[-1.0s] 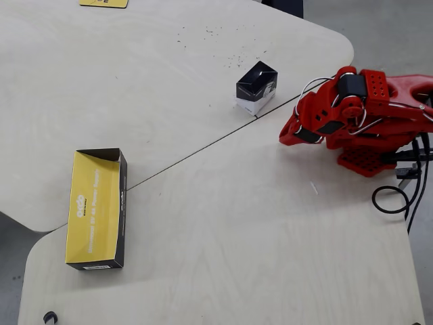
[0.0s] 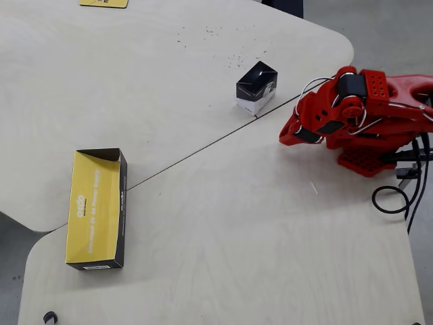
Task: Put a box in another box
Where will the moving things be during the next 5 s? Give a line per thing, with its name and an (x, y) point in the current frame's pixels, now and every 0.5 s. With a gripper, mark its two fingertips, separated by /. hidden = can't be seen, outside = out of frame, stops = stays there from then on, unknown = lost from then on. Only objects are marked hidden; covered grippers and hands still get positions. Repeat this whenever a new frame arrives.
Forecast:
gripper: (282, 140)/(282, 140) (282, 140)/(282, 140) (282, 140)/(282, 140) (282, 140)/(282, 140) (282, 140)/(282, 140) (260, 140)/(253, 148) (239, 87)/(209, 81) (257, 79)/(221, 62) (263, 89)/(233, 70) (271, 95)/(244, 77) (267, 99)/(250, 90)

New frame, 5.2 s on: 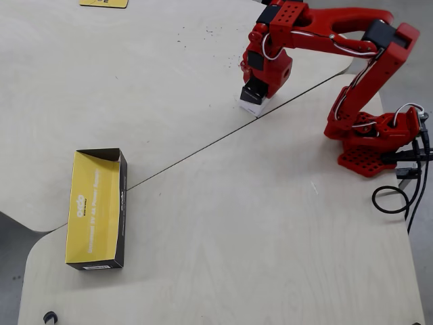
small black and white box: (258, 91) (205, 110) (150, 163) (110, 194) (100, 188) (104, 196) stops
gripper: (267, 98)/(252, 90) (207, 110)/(187, 107) (154, 168)/(134, 169) (116, 200)/(98, 203) (111, 186)/(90, 189) (129, 171)/(90, 181) (223, 129)/(204, 151) (260, 141)/(256, 149) (259, 137)/(259, 137) (277, 141)/(277, 141) (280, 142)/(280, 142)

